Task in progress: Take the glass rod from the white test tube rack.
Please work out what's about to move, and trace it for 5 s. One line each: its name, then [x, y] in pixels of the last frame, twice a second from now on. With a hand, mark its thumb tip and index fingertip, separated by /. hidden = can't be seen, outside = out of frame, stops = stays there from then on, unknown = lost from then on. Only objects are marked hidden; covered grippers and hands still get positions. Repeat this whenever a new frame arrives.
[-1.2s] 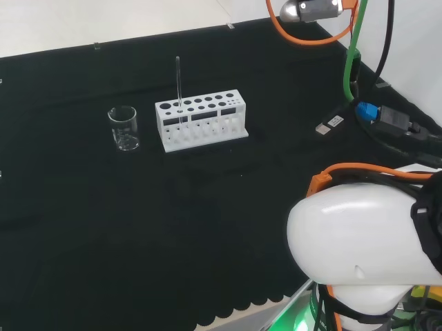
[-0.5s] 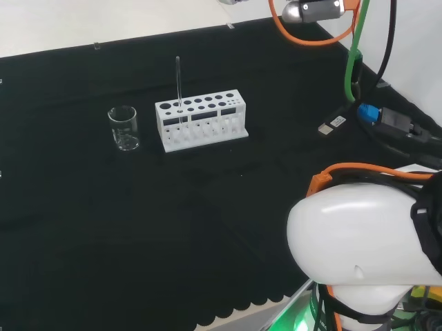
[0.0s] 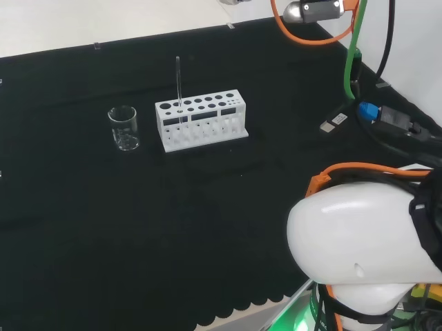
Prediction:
robot hand: [224, 1]/[232, 0] [220, 2]/[227, 0] outside outside [182, 0]/[189, 0] [177, 10]/[182, 0] [175, 26]/[179, 2] [174, 40]/[179, 13] [173, 52]/[178, 29] [172, 61]/[177, 41] [169, 67]/[174, 48]

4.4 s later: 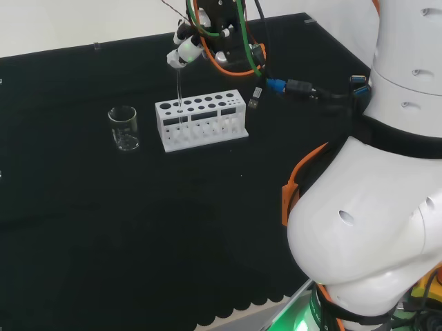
clear glass rod: [180, 97] [180, 97] [180, 97] [180, 97] [180, 97] [180, 96] [180, 95] [177, 90] [175, 82] [173, 73] [172, 64]
robot hand: [172, 60]/[178, 39] [170, 66]/[174, 46] [167, 71]/[171, 53] [171, 73]/[173, 58] [175, 73]/[176, 60] [176, 74]/[176, 63] [177, 72]/[175, 63] [173, 67]/[169, 56] [170, 61]/[167, 49] [170, 55]/[166, 42] [171, 47]/[168, 34]

